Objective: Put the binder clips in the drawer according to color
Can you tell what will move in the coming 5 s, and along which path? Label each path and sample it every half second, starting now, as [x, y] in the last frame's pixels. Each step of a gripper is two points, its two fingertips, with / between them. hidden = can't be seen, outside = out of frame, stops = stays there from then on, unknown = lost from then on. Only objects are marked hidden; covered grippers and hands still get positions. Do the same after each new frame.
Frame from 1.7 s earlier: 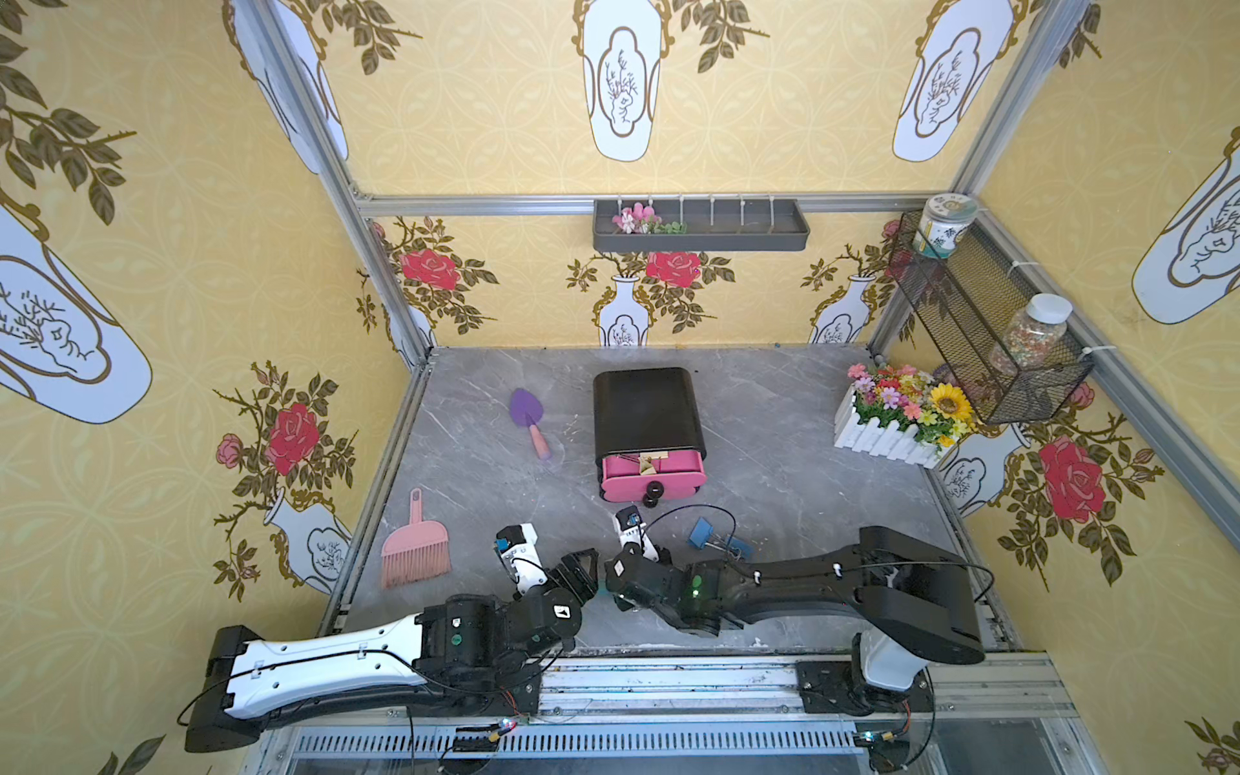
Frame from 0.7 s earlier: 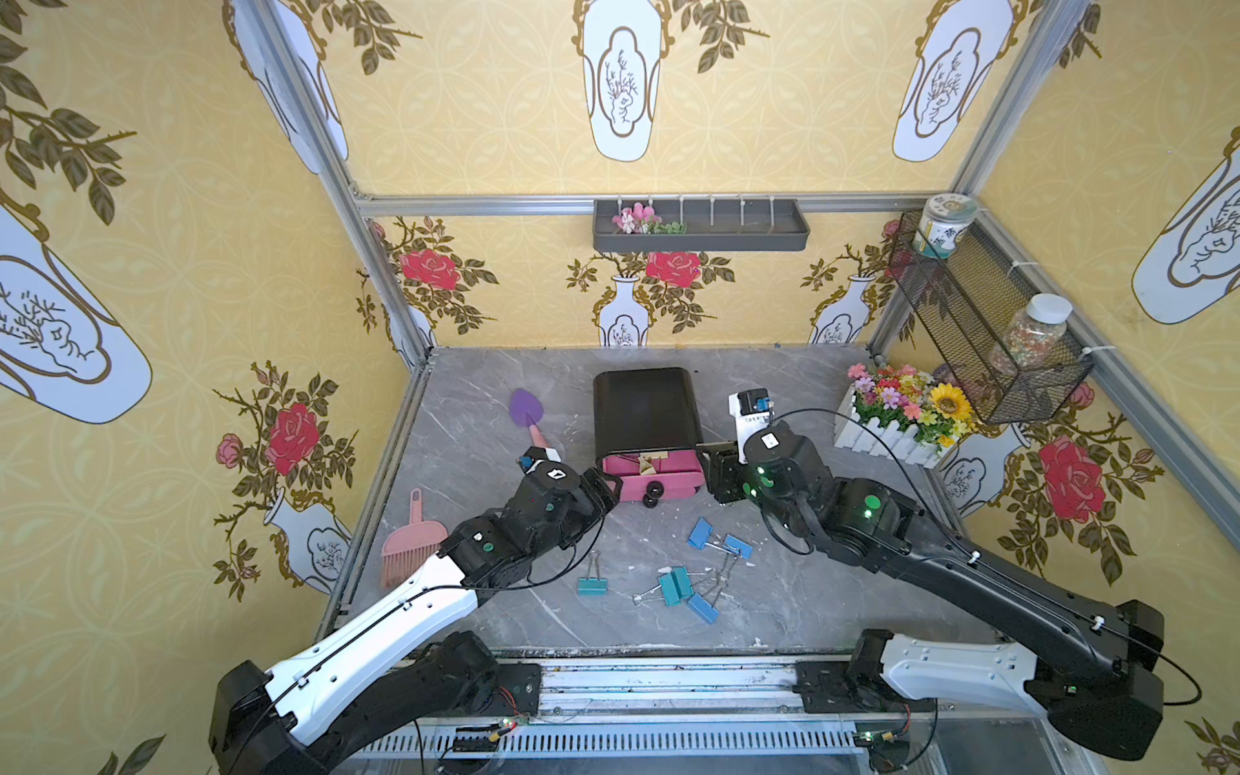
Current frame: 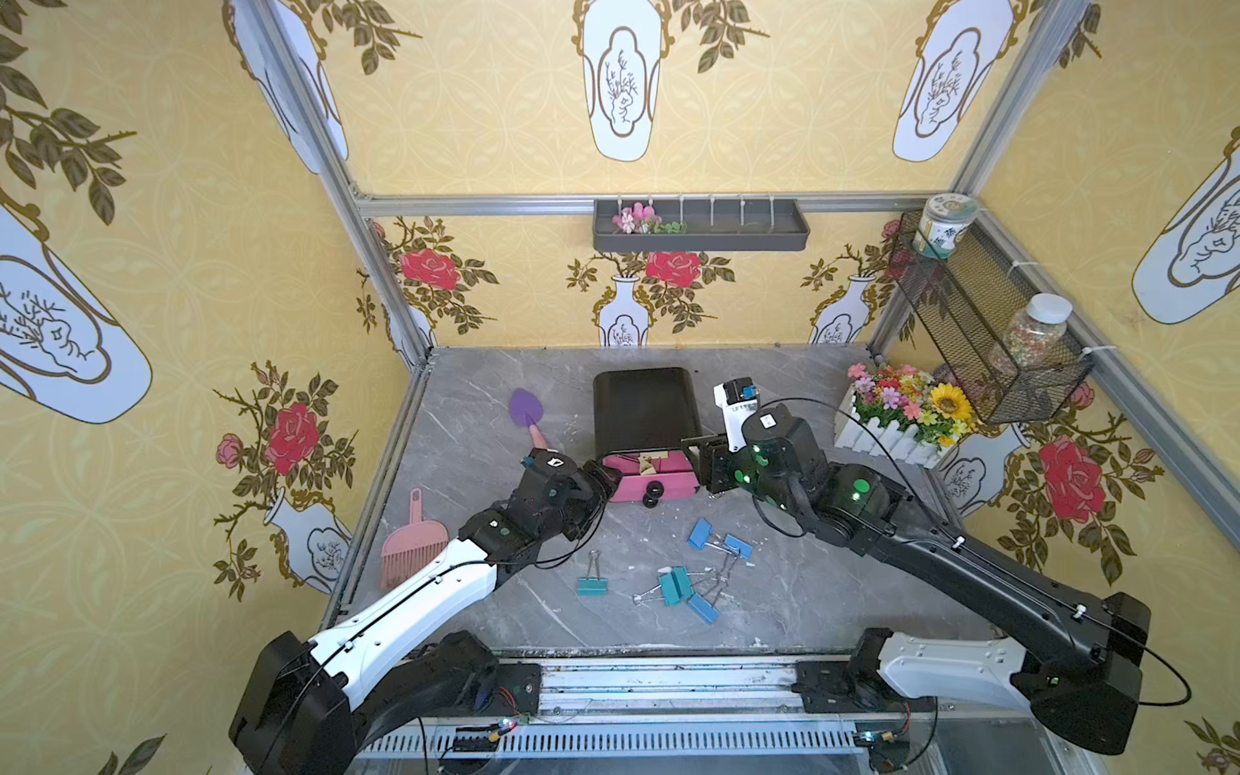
yellow binder clip: [694, 453] [689, 455] [669, 460] [652, 469] [647, 477] [653, 477] [668, 479] [668, 479] [667, 478] [647, 475] [649, 477]
yellow binder clip: [649, 463] [649, 464] [648, 470] [647, 474] [647, 475] [648, 474] [649, 473] [649, 473] [648, 473] [628, 480] [632, 479]
robot's right gripper: [685, 444]/[710, 439] [682, 446]/[707, 441] [678, 449]/[703, 443] [653, 457]/[677, 451] [643, 453]/[665, 442] [641, 452]/[677, 431] [700, 461]/[717, 455] [721, 471]/[725, 471] [713, 478]/[716, 478] [686, 475]/[690, 474] [694, 459]/[717, 457]

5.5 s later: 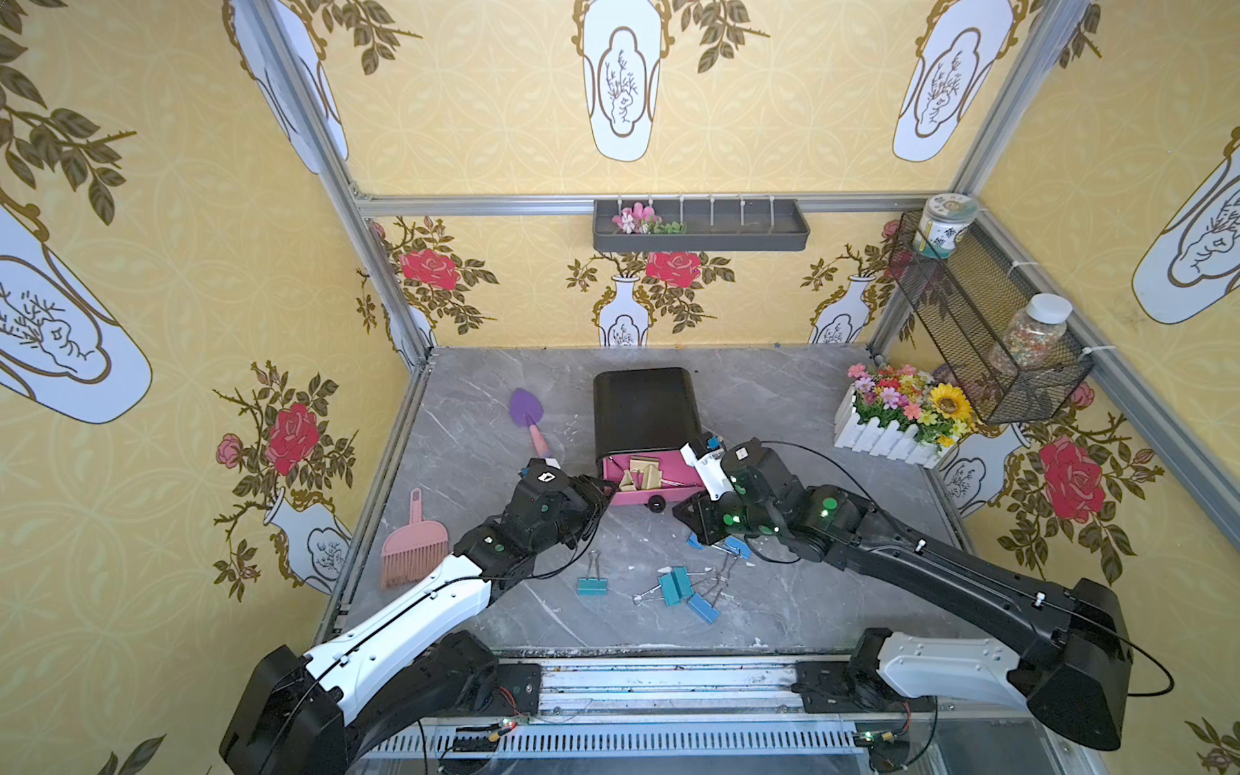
robot's left gripper: [606, 503]/[617, 485] [606, 502]/[618, 483] [591, 501]/[605, 477] [578, 509]/[593, 485] [583, 492]/[599, 466] [598, 483]/[611, 459] [602, 483]/[613, 462] stops
robot's right gripper: [674, 511]/[679, 509] [663, 518]/[668, 516] [654, 497]/[658, 496] [656, 491]/[663, 488] [650, 478]/[684, 469] [665, 465]/[704, 459] [665, 465]/[702, 463] [660, 479]/[695, 476] stops

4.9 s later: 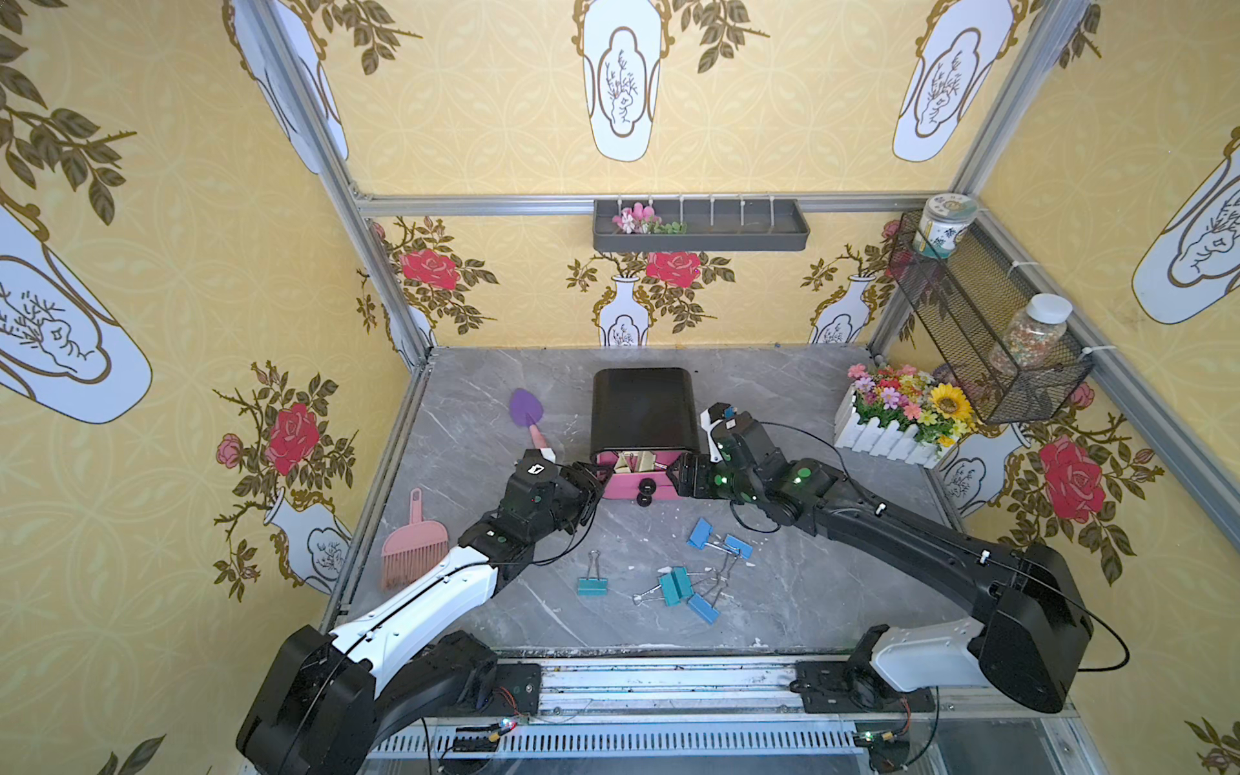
robot's left gripper: [603, 489]/[613, 470] [604, 496]/[613, 475] [603, 497]/[613, 475] [597, 494]/[609, 471] [582, 496]/[597, 473] [575, 499]/[590, 476] [573, 501]/[588, 478] [575, 502]/[591, 480] [584, 494]/[592, 482] [581, 492]/[590, 480] [572, 505]/[583, 490]
robot's right gripper: [667, 471]/[701, 473] [665, 471]/[700, 473] [668, 463]/[708, 464] [666, 453]/[706, 453] [624, 453]/[649, 448] [595, 476]/[613, 472] [600, 469]/[618, 466] [634, 461]/[653, 460] [643, 458]/[659, 456] [672, 492]/[680, 491] [653, 464]/[660, 464]

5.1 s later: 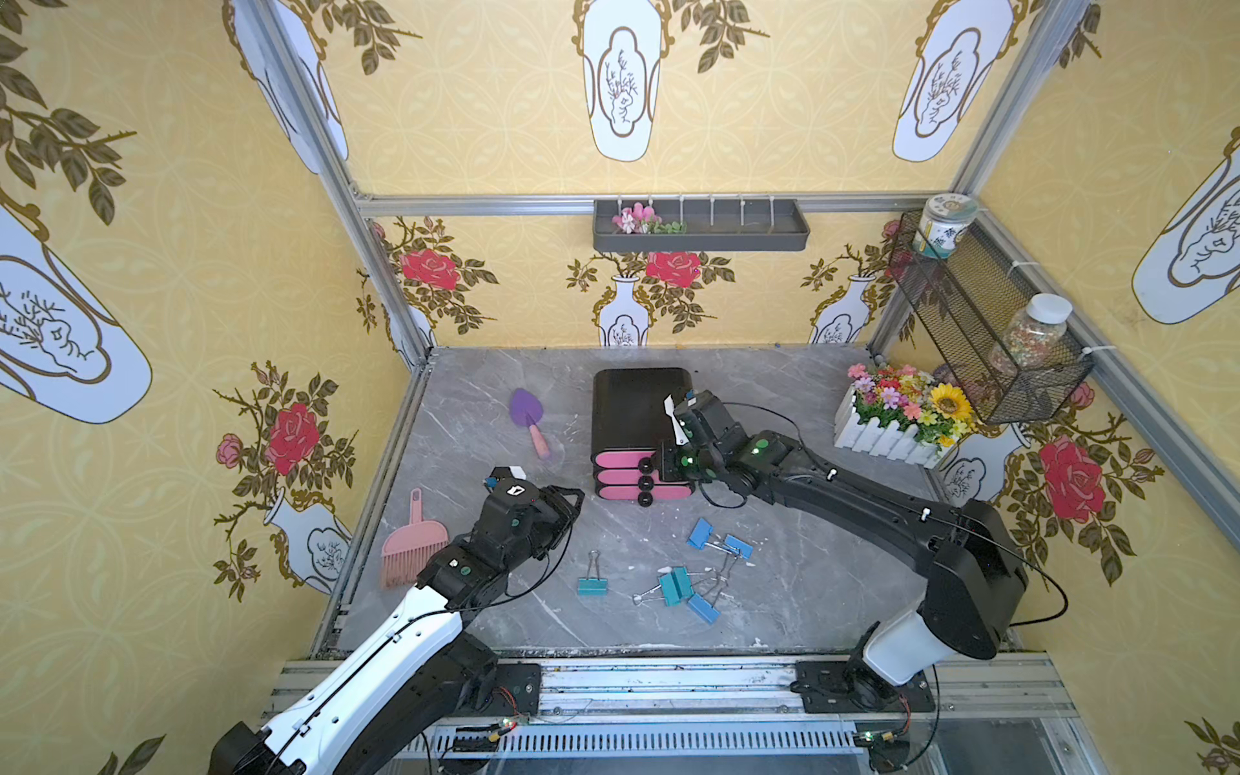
robot's left gripper: [571, 508]/[582, 492] [575, 525]/[589, 505] [616, 501]/[635, 491] [629, 478]/[651, 473] [629, 477]/[654, 476] [633, 479]/[646, 478] [645, 491]/[647, 491] [619, 505]/[644, 504] [605, 511]/[627, 506] [590, 521]/[612, 514] [590, 524]/[611, 517]
robot's right gripper: [651, 460]/[658, 460] [649, 463]/[662, 463] [689, 477]/[718, 477] [716, 485]/[747, 486] [717, 485]/[748, 486] [716, 485]/[748, 487] [716, 494]/[747, 495] [702, 497]/[732, 500] [643, 492]/[668, 498] [644, 465]/[661, 477] [635, 468]/[649, 482]

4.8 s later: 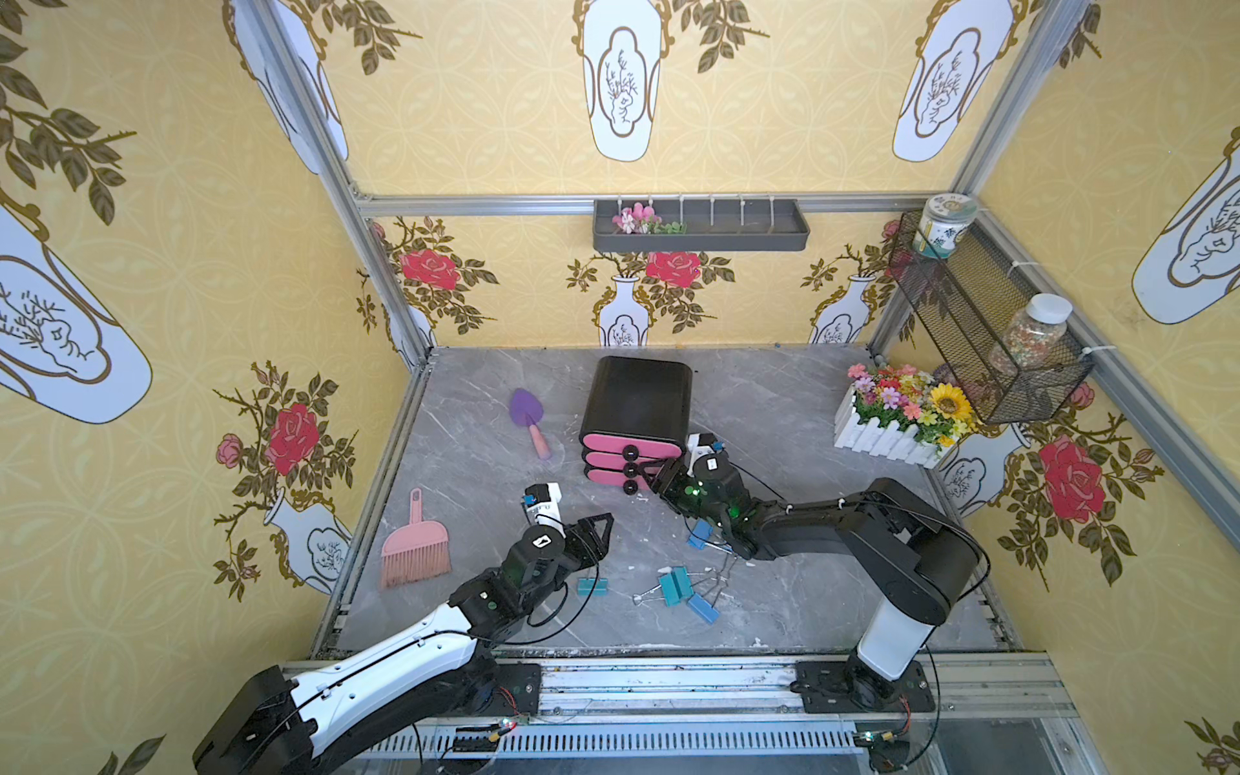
robot's left gripper: [590, 524]/[611, 517] [578, 515]/[599, 504] [580, 503]/[602, 491] [583, 500]/[605, 487] [579, 505]/[600, 493] [578, 507]/[600, 494] [579, 508]/[600, 495] [616, 506]/[621, 491] [632, 482]/[629, 467] [631, 473]/[629, 459] [637, 472]/[636, 456]
robot's right gripper: [639, 466]/[652, 479] [646, 465]/[659, 481] [670, 445]/[683, 463] [655, 465]/[667, 480] [647, 459]/[657, 474] [642, 452]/[651, 465] [646, 456]/[654, 470] [685, 453]/[698, 466] [714, 467]/[735, 476] [728, 465]/[749, 475] [736, 463]/[756, 475]

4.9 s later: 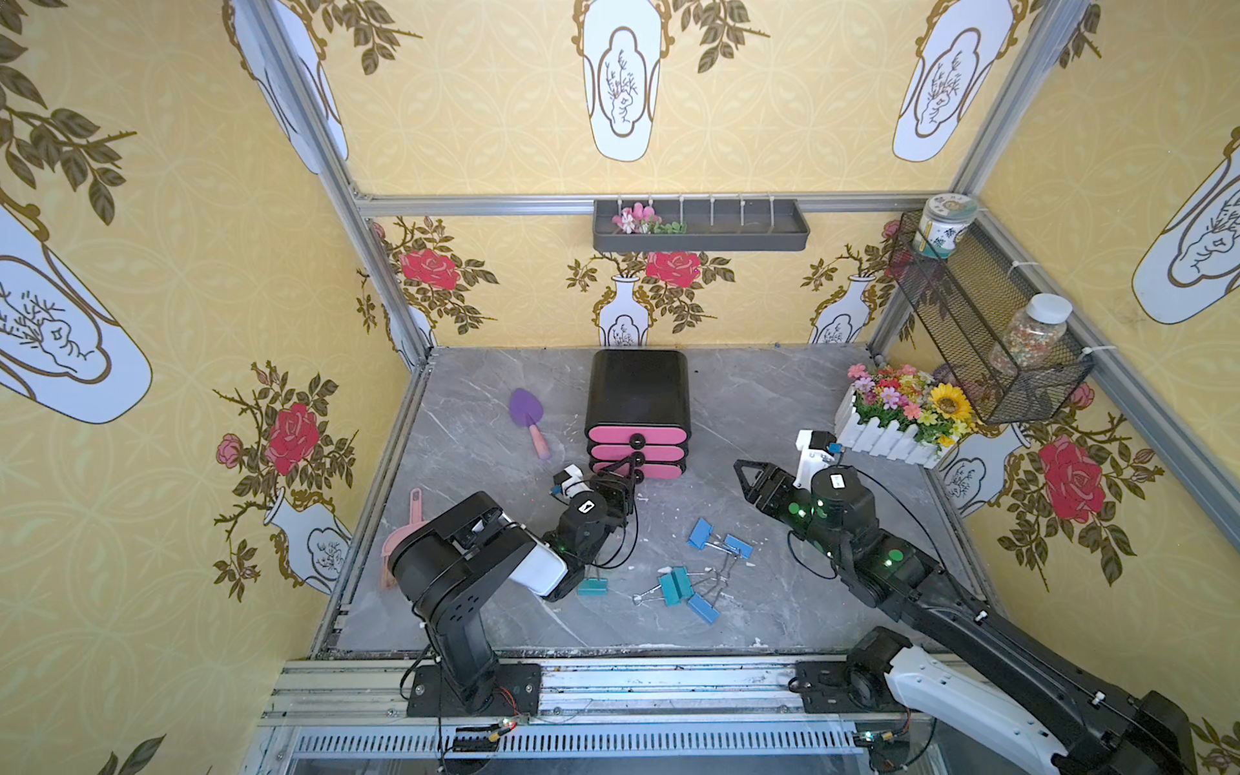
robot's left gripper: [634, 474]/[633, 458] [640, 469]/[640, 452] [640, 465]/[641, 449] [640, 462]/[641, 450] [640, 465]/[640, 454] [643, 490]/[643, 479] [641, 505]/[640, 493] [640, 513]/[639, 494] [644, 539]/[643, 517] [640, 546]/[652, 522] [590, 553]/[609, 529]
robot's right gripper: [736, 463]/[756, 475] [741, 463]/[762, 475] [748, 463]/[768, 476] [751, 464]/[770, 478] [751, 466]/[769, 480] [750, 470]/[768, 484] [749, 473]/[767, 487] [747, 473]/[767, 488] [743, 487]/[768, 503] [709, 535]/[743, 541] [692, 546]/[731, 540]

